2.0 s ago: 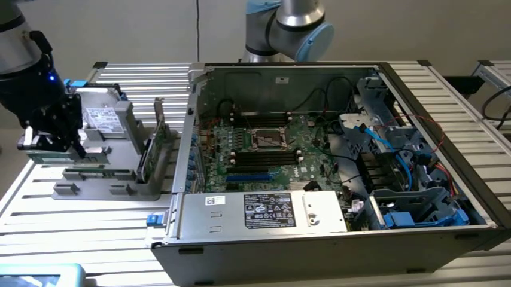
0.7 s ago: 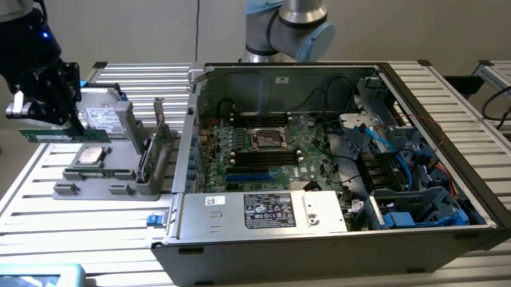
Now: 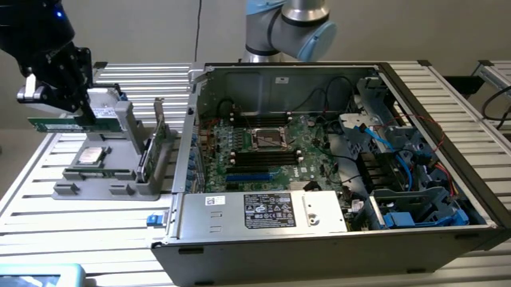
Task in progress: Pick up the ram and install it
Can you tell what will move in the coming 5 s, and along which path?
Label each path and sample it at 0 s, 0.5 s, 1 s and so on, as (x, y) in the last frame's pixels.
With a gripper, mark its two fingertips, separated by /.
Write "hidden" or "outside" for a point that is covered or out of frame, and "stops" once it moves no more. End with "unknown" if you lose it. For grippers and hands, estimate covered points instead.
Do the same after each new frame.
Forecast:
green RAM stick: (76, 125) (88, 121) (102, 118) (117, 116) (131, 115) (146, 113) (161, 112) (177, 111) (193, 110) (208, 109) (224, 108)
gripper: (89, 123)/(88, 124) (102, 118)/(101, 119) (116, 116)/(116, 116) (131, 114)/(131, 114) (146, 112)/(146, 113) (162, 111)/(161, 112) (177, 109)/(177, 110) (193, 108)/(192, 109) (209, 107)/(208, 108) (224, 107)/(224, 108) (239, 107)/(239, 108)

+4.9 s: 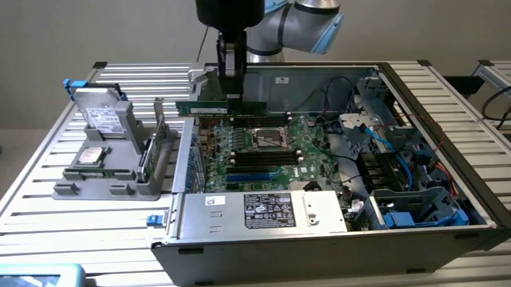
green RAM stick: (221, 108) (237, 108) (249, 107) (260, 104) (268, 100) (274, 95) (275, 94) (275, 94) (275, 95) (275, 96) (274, 99)
gripper: (236, 107)/(236, 108) (252, 107)/(252, 107) (266, 106)/(266, 107) (274, 102)/(274, 103) (281, 97)/(281, 98) (285, 92)/(286, 93) (287, 90)/(287, 91) (286, 90)/(286, 91) (286, 92)/(286, 93) (285, 94)/(286, 95) (285, 97)/(285, 98)

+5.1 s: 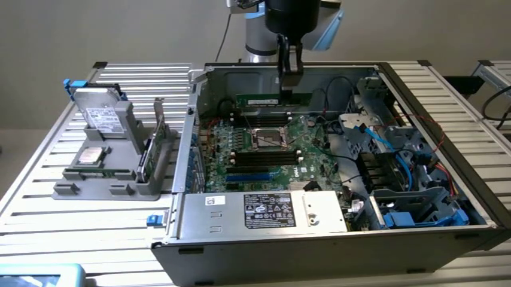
green RAM stick: (274, 100) (273, 103) (272, 106) (271, 108) (270, 110) (269, 112) (269, 114) (268, 115) (268, 116) (268, 119) (268, 122)
gripper: (285, 98)/(285, 99) (284, 101)/(284, 102) (283, 105)/(284, 105) (282, 107)/(282, 108) (280, 109)/(280, 109) (280, 110)/(280, 110) (280, 112)/(280, 112) (279, 113)/(279, 114) (279, 113)/(279, 114) (278, 117)/(278, 118) (278, 120)/(278, 121)

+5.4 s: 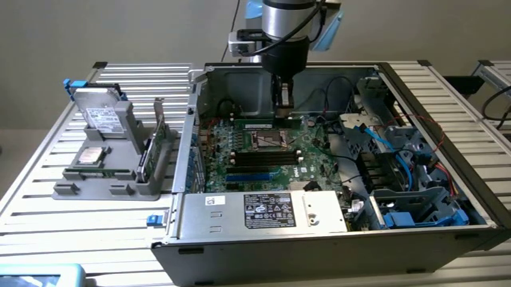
green RAM stick: (267, 125) (267, 128) (267, 129) (267, 130) (267, 131) (267, 133) (267, 135) (267, 138) (267, 141) stops
gripper: (278, 123)/(278, 124) (278, 126)/(278, 126) (278, 127)/(278, 128) (278, 128)/(278, 129) (278, 129)/(278, 129) (278, 130)/(278, 131) (278, 133)/(278, 134) (277, 136)/(277, 137) (277, 139)/(277, 139) stops

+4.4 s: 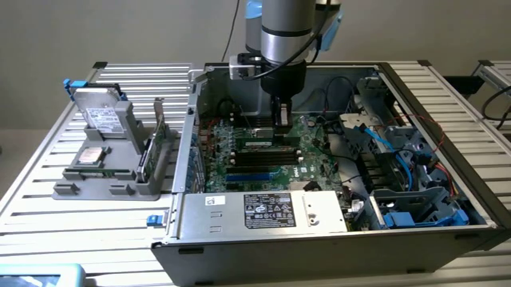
green RAM stick: (267, 143) (267, 144) (267, 146) (267, 147) (267, 149) (267, 150) (267, 152) stops
gripper: (277, 141)/(277, 141) (278, 142)/(278, 143) (278, 144)/(278, 144) (278, 145)/(278, 146) (277, 146)/(278, 147) (277, 149)/(277, 150) stops

